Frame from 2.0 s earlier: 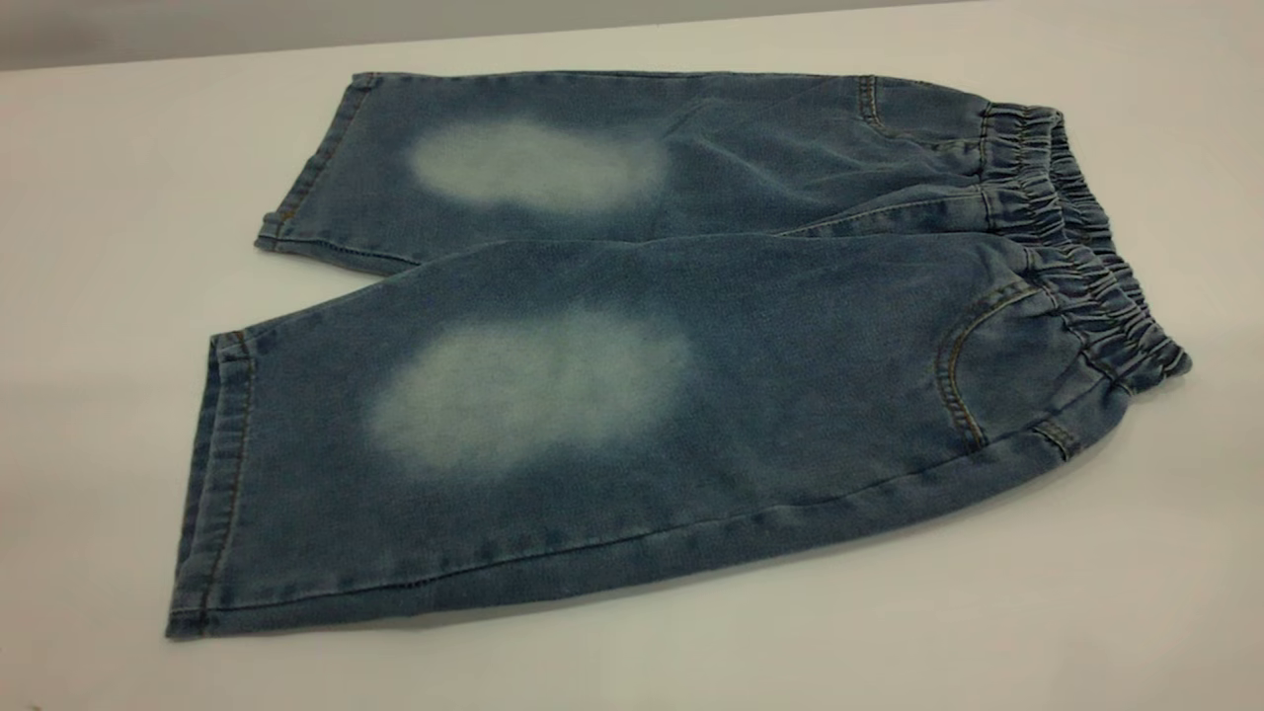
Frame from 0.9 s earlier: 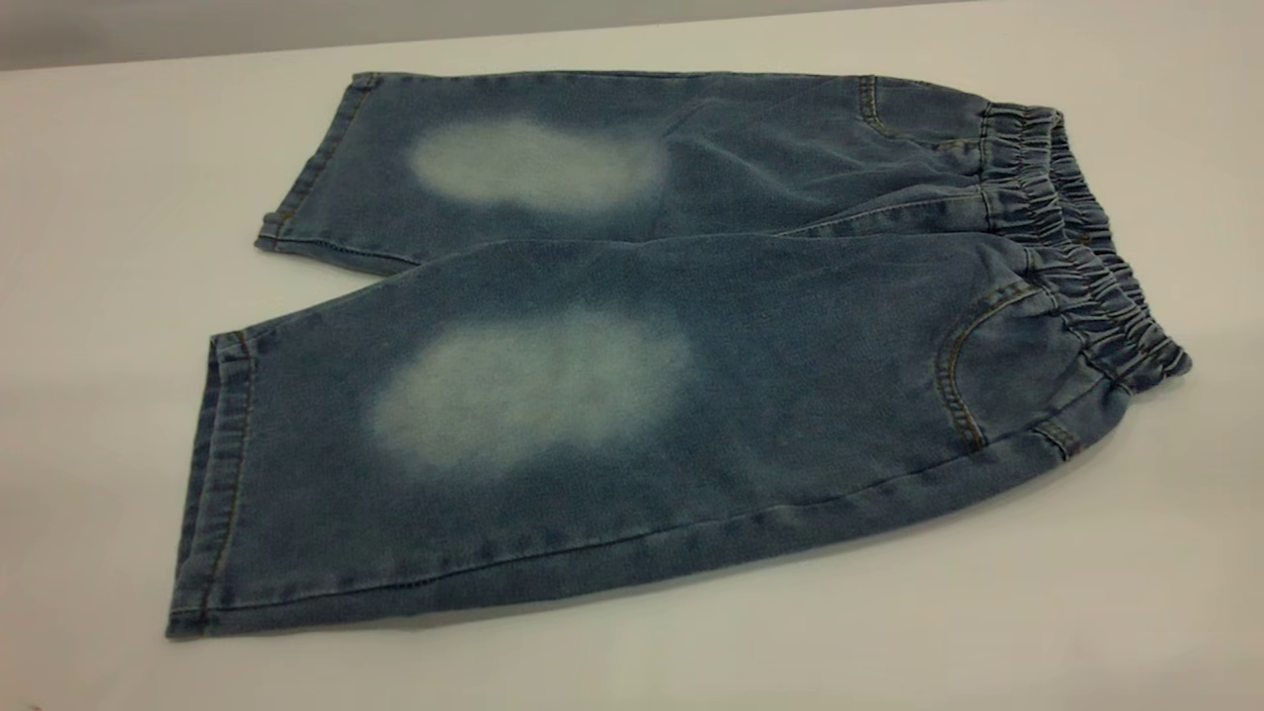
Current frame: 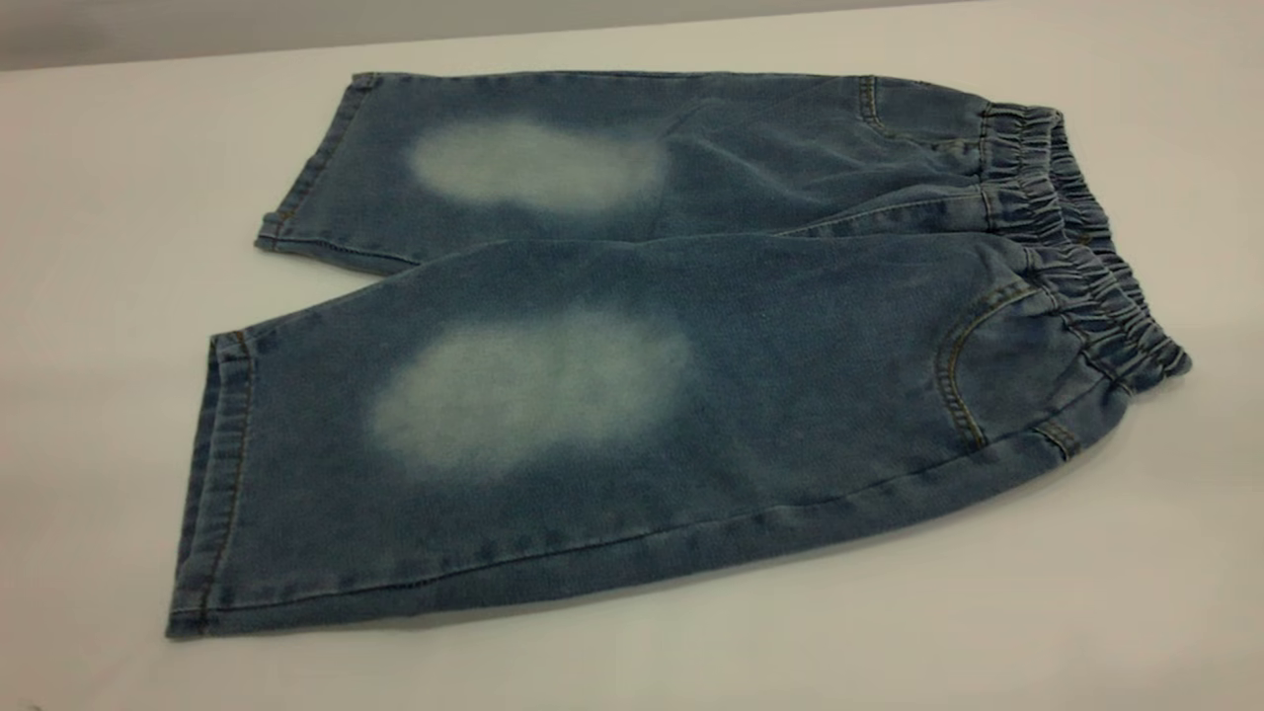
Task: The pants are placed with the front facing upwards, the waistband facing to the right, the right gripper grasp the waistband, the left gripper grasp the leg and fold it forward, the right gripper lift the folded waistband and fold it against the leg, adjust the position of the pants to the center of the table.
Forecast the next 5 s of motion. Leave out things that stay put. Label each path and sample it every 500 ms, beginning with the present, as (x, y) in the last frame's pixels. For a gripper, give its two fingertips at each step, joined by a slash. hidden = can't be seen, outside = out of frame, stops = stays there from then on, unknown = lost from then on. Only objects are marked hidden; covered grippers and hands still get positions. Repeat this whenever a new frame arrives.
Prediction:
robot's right gripper: outside outside outside outside (1012, 31)/(1086, 63) (1158, 19)/(1213, 71) (1151, 193)/(1198, 246) (1129, 311)/(1179, 357) (1125, 330)/(1176, 372) (1103, 326)/(1148, 371) (1087, 295)/(1126, 344)

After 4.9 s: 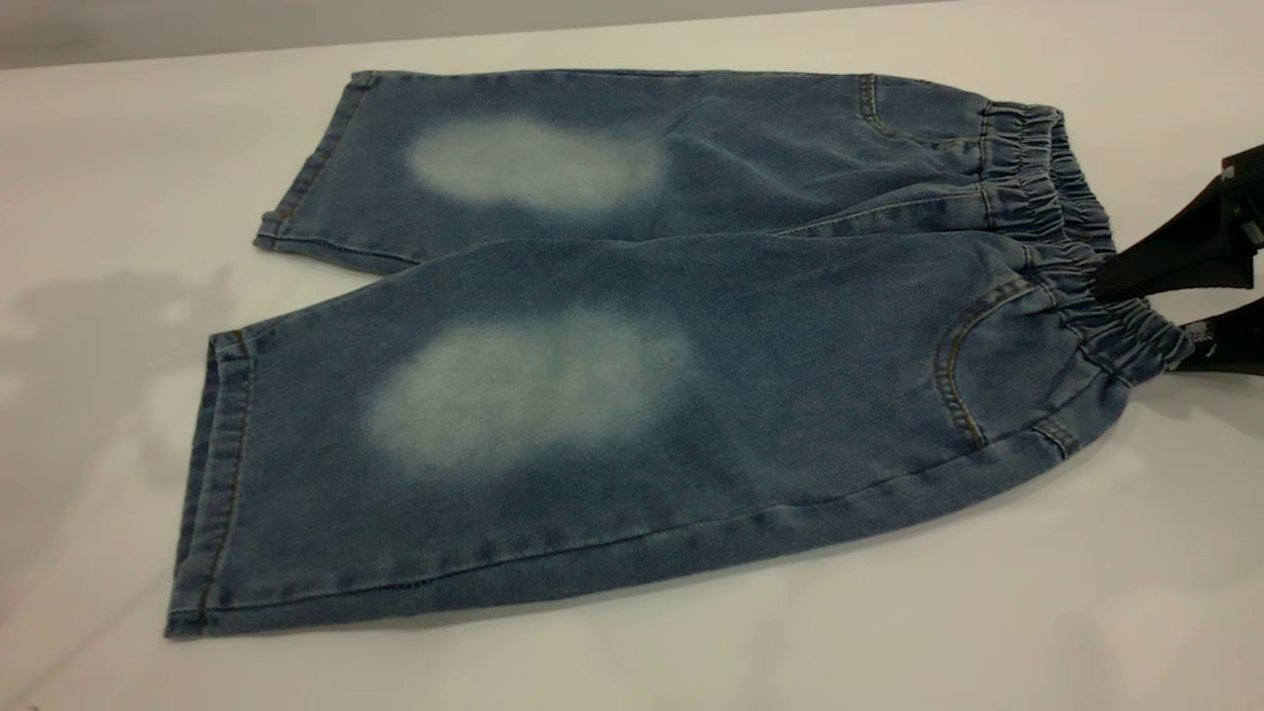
robot's left gripper: outside outside outside outside (113, 173)/(201, 155) (188, 404)/(276, 412) (130, 554)/(220, 569) (174, 561)/(260, 576) (222, 591)/(306, 610) (235, 609)/(308, 622) (272, 614)/(279, 615)
robot's right gripper: (1089, 300)/(1130, 349) (1093, 312)/(1121, 345) (1104, 330)/(1106, 333) (1110, 322)/(1113, 325) (1130, 256)/(1133, 259) stops

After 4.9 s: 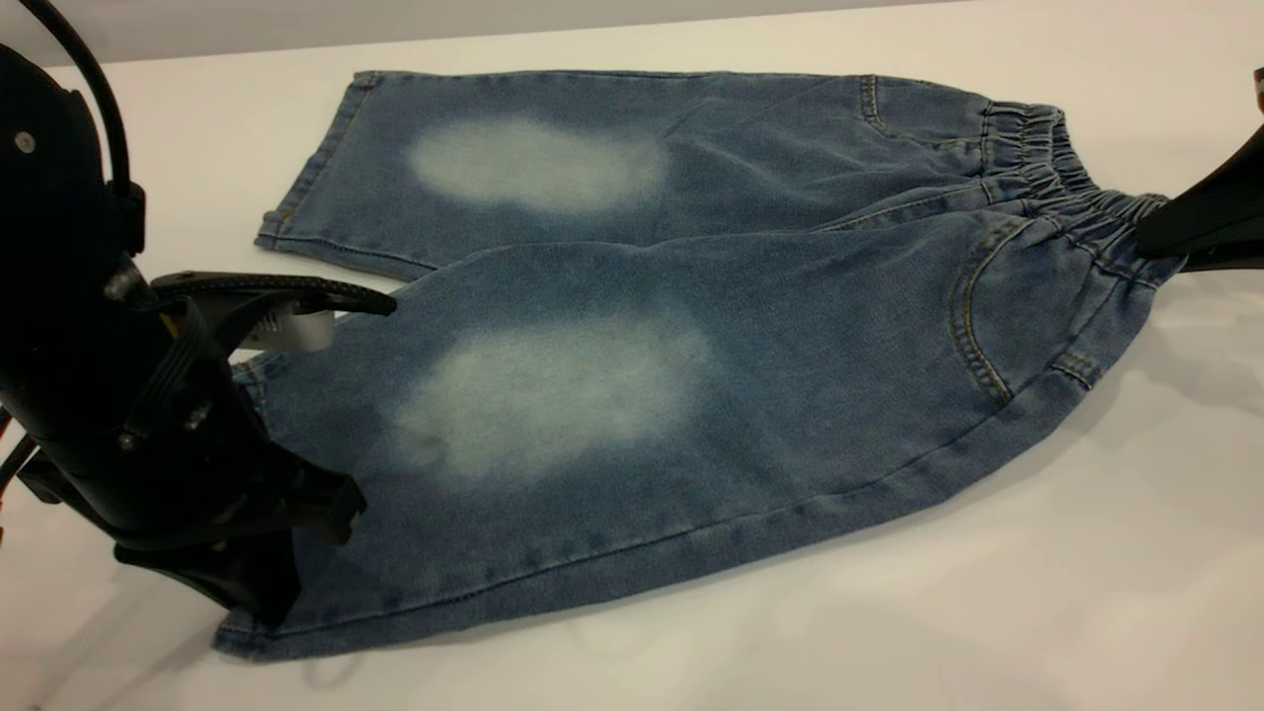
blue denim pants: (648, 322) (655, 315) (680, 271) (708, 199) (697, 138) (666, 93) (655, 81) (649, 88) (646, 98) (641, 109) (622, 124)
robot's left gripper: (270, 614)/(281, 616) (276, 560)/(282, 560) (281, 384)/(288, 385) (339, 177)/(346, 176) (352, 43)/(358, 43) (229, 5)/(235, 5) (303, 4)/(309, 4) (295, 9)/(301, 9) (299, 32)/(304, 32) (308, 32)/(313, 32) (309, 37)/(314, 37)
robot's right gripper: (1132, 256)/(1134, 259) (1130, 254)/(1133, 257) (1125, 223)/(1127, 227) (1118, 114)/(1121, 117) (1117, 3)/(1119, 7) outside outside outside (1011, 32)/(1014, 35) (1020, 34)/(1040, 55) (1020, 8)/(1064, 56)

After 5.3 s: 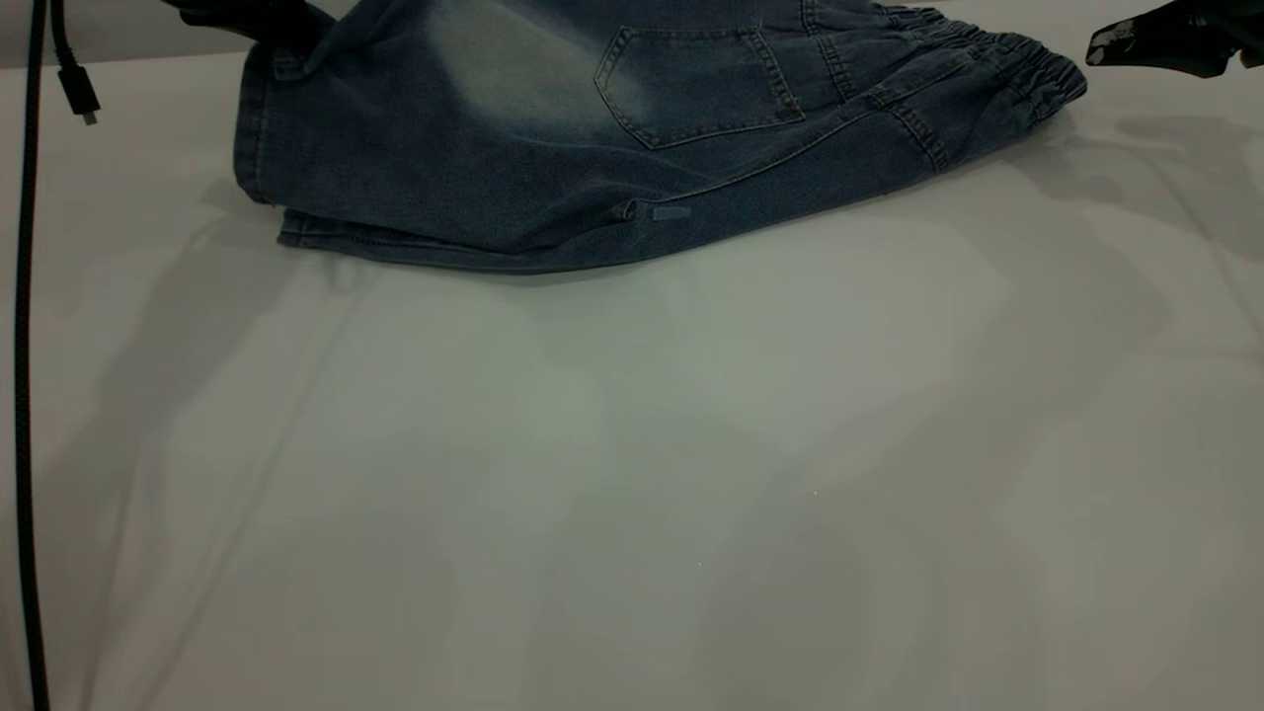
blue denim pants: (622, 122) (622, 130) (622, 130) (622, 130) (621, 130) (612, 129) (601, 125) (590, 120) (574, 114) (550, 106) (542, 107)
robot's left gripper: (309, 37)/(314, 37) (281, 29)/(341, 30) (275, 21)/(345, 21) (276, 24)/(345, 25) (276, 24)/(345, 24) outside outside (600, 46)/(657, 59) (608, 112)/(660, 133) (611, 125)/(664, 146) (593, 103)/(646, 124)
robot's right gripper: (1019, 7)/(1062, 56) (1016, 5)/(1059, 55) (1012, 65)/(1055, 118) (993, 85)/(1032, 136) (973, 70)/(1005, 122) (975, 86)/(981, 95) (985, 28)/(991, 38) outside outside outside outside

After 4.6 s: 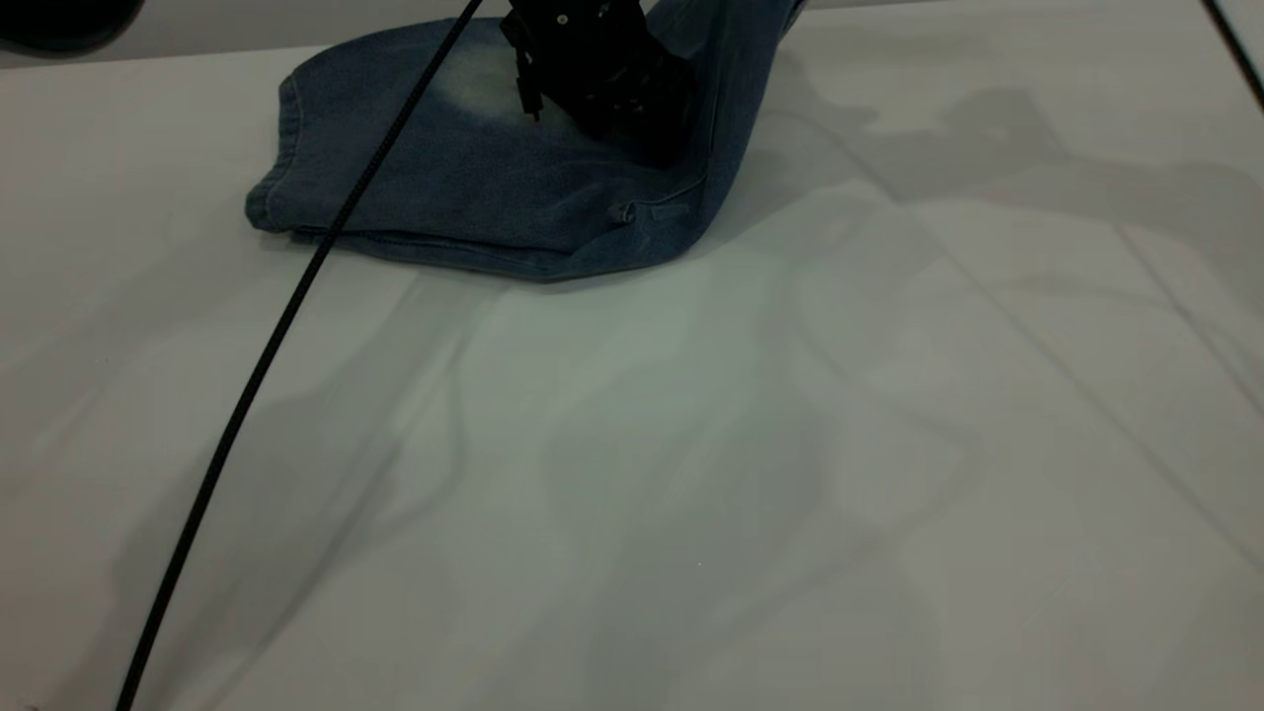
blue denim pants: (545, 105) (540, 108) (539, 109) (536, 109) (519, 107) (506, 110) (494, 113) (490, 121) (483, 144) (477, 156) (452, 168)
robot's left gripper: (610, 127)/(662, 147) (577, 72)/(631, 94) (438, 26)/(499, 45) (440, 106)/(498, 124) (440, 109)/(498, 127) (439, 107)/(497, 126) outside outside outside stops
robot's right gripper: outside outside outside outside outside outside outside outside outside (429, 33)/(451, 49) outside/(551, 34)

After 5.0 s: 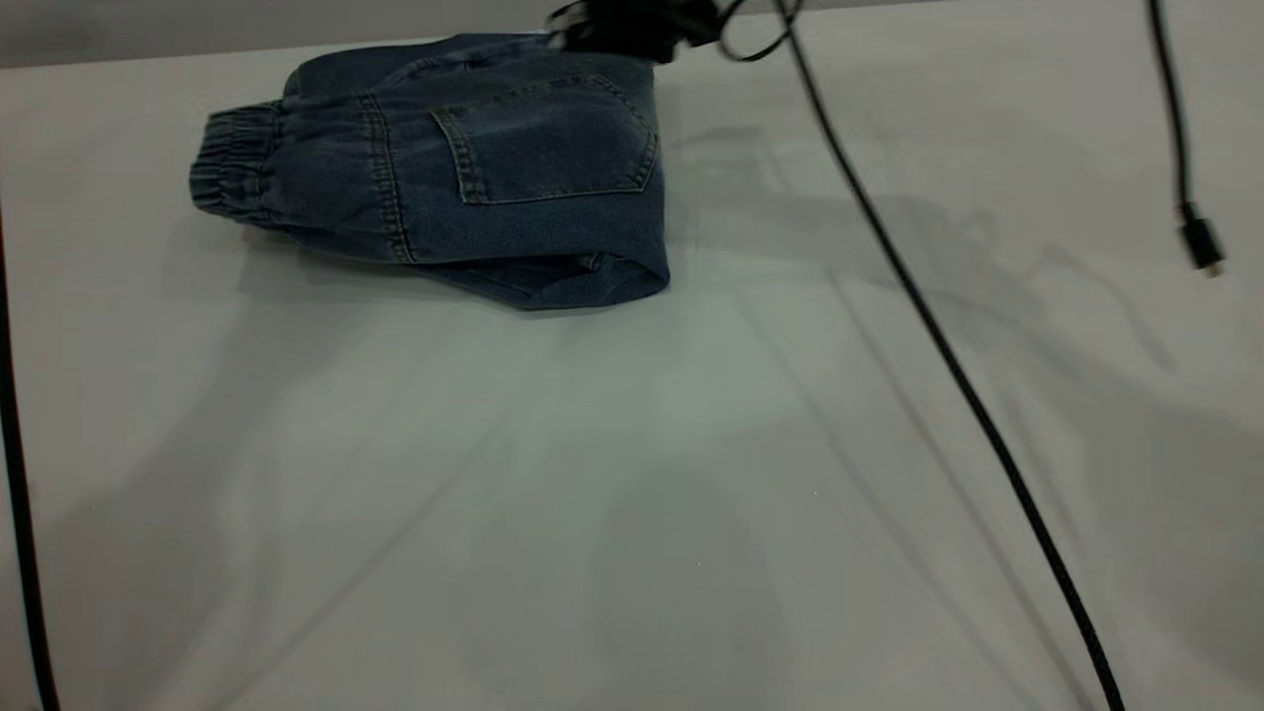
blue denim pants: (452, 168) (452, 168) (455, 169) (458, 169) (466, 172) (537, 197) (625, 225) (657, 233) stops
robot's left gripper: outside outside outside (357, 82)/(423, 103) (389, 204)/(449, 224) (482, 242)/(543, 263) (588, 275)/(657, 299) (600, 268)/(675, 285) (562, 25)/(639, 52) outside outside
robot's right gripper: outside/(551, 34) outside outside outside outside outside outside outside outside outside outside

